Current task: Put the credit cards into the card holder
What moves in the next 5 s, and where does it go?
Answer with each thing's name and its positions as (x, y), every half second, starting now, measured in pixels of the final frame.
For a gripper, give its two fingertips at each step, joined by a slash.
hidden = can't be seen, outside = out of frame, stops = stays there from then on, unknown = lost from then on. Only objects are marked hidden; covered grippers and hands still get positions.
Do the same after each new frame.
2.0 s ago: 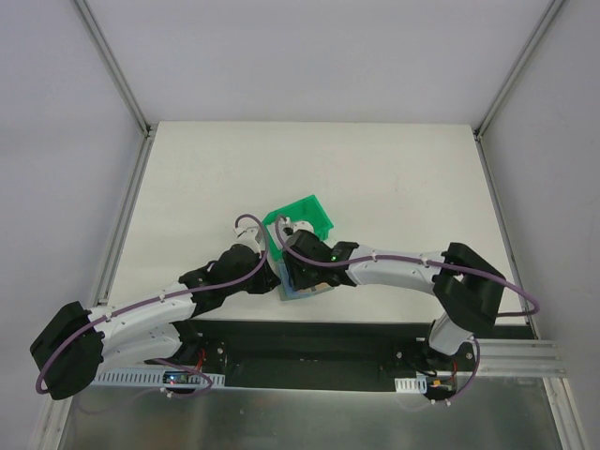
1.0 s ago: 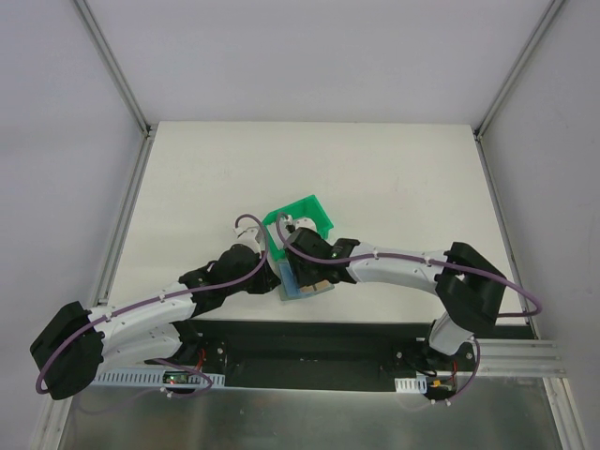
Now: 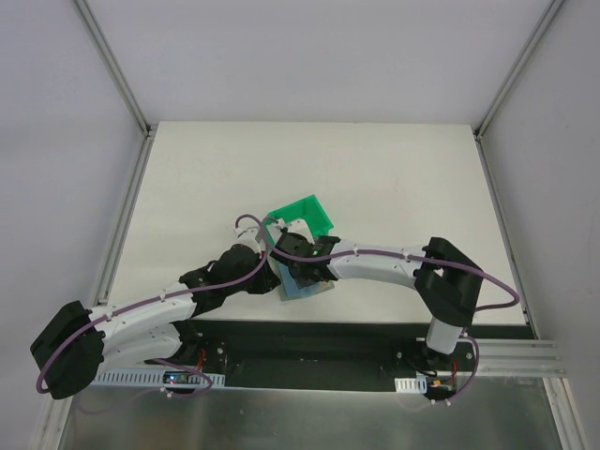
robot's right gripper: (305, 278)/(316, 273) (290, 284)/(303, 278) (286, 281)/(298, 275) (291, 287)/(303, 281) (296, 283)/(307, 278) (291, 282)/(303, 276) (290, 283)/(302, 277) (294, 285)/(305, 280) (303, 275)/(313, 271) (325, 265)/(336, 262) (288, 223)/(303, 219)

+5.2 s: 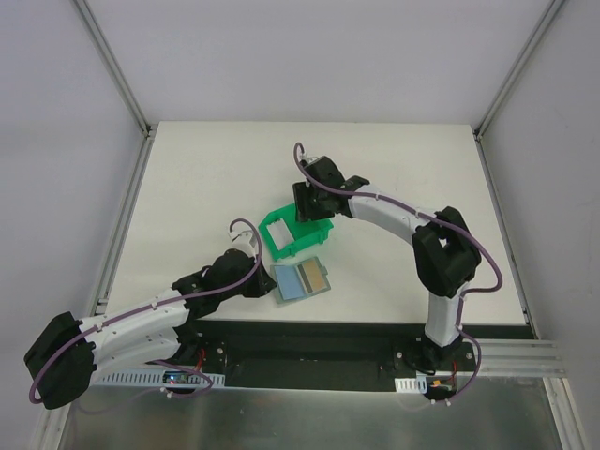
green plastic bin: (295, 229) (302, 229) (309, 230) (312, 231) (312, 231) (312, 231) (311, 231) (309, 231) stops
stack of white-edged cards: (279, 233) (287, 232) (293, 232) (294, 232) (294, 232) (294, 232) (294, 233) (292, 233) stops
robot's right gripper: (298, 219)/(312, 216) (314, 226)/(328, 224) (323, 231)/(338, 230) (303, 226)/(320, 225) (295, 230)/(312, 229) (293, 228)/(305, 228) (290, 227)/(304, 228) (291, 227)/(300, 228) (294, 227)/(298, 227) (295, 225)/(297, 225) (301, 224)/(302, 224)

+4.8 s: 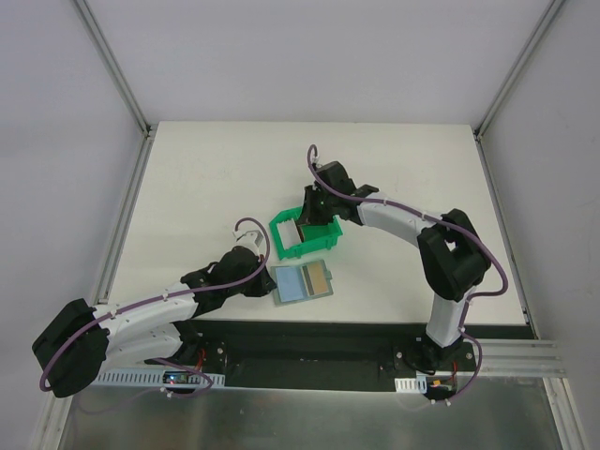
gold credit card: (300, 230) (303, 230) (305, 227) (309, 218) (313, 246) (312, 279) (313, 283) stops
robot's right gripper: (299, 223)/(300, 223) (302, 227)/(303, 227) (305, 233)/(306, 233) (310, 213)/(310, 213) (316, 252)/(316, 252) (308, 280)/(308, 280) (310, 283)/(310, 283) (310, 282)/(310, 282) (306, 283)/(306, 283) (309, 287)/(309, 287) (310, 287)/(310, 287)

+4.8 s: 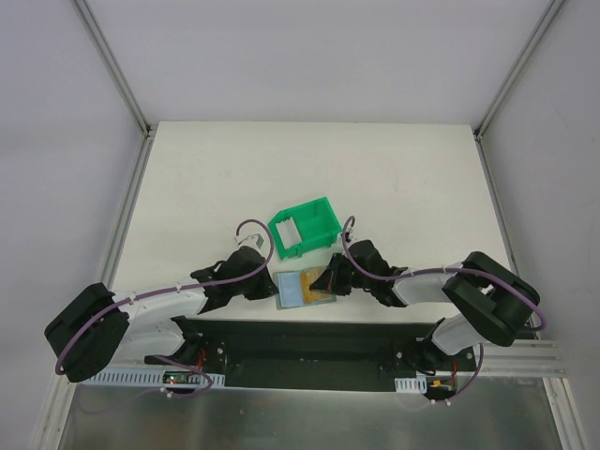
gold credit card: (314, 286) (312, 286) (310, 286) (306, 287) (303, 287) (300, 288) stops
robot's right gripper: (311, 287)/(311, 287) (308, 287)/(308, 287) (306, 288)/(306, 288) (307, 286)/(311, 286) (302, 287)/(307, 287) (295, 289)/(300, 289) (302, 273)/(313, 272) (308, 251)/(318, 250) (298, 249)/(307, 248) (295, 246)/(305, 245) (289, 275)/(300, 273)

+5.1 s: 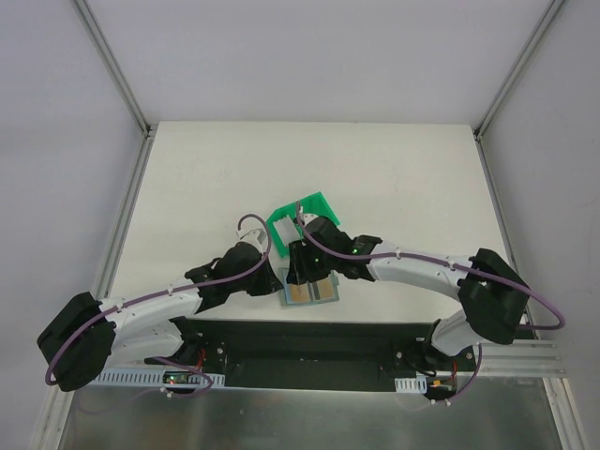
robot's right gripper: (289, 279)/(299, 276) (290, 289)/(301, 286) (289, 289)/(300, 285) (296, 287)/(303, 284) (302, 281)/(309, 279) (314, 277)/(320, 276) (320, 271)/(331, 268) (305, 240)/(320, 237) (287, 225)/(304, 222) (283, 229)/(300, 228) (281, 230)/(296, 229)

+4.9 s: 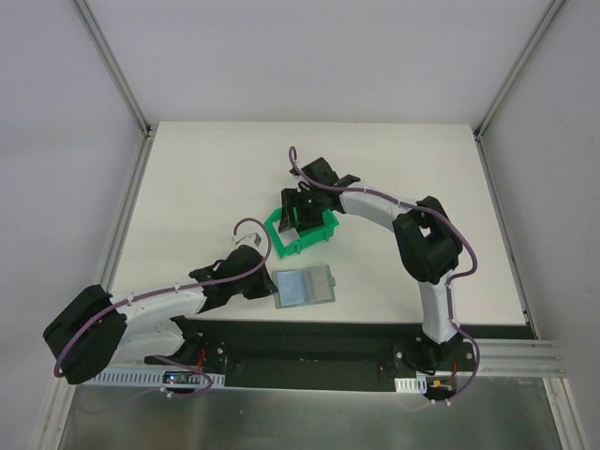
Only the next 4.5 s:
green plastic bin: (302, 228) (298, 229) (295, 229) (291, 228) stops
stack of white-edged cards: (286, 232) (281, 233) (278, 234) (274, 234) stops
gold credit card: hidden hidden (288, 228) (296, 220) (302, 237) (308, 273) (309, 283) stops
robot's right gripper: (281, 230)/(298, 229) (282, 229)/(292, 228) (287, 227)/(290, 227) (297, 221)/(297, 221) (314, 214)/(314, 214) (316, 278)/(316, 278) (311, 281)/(311, 281) stops

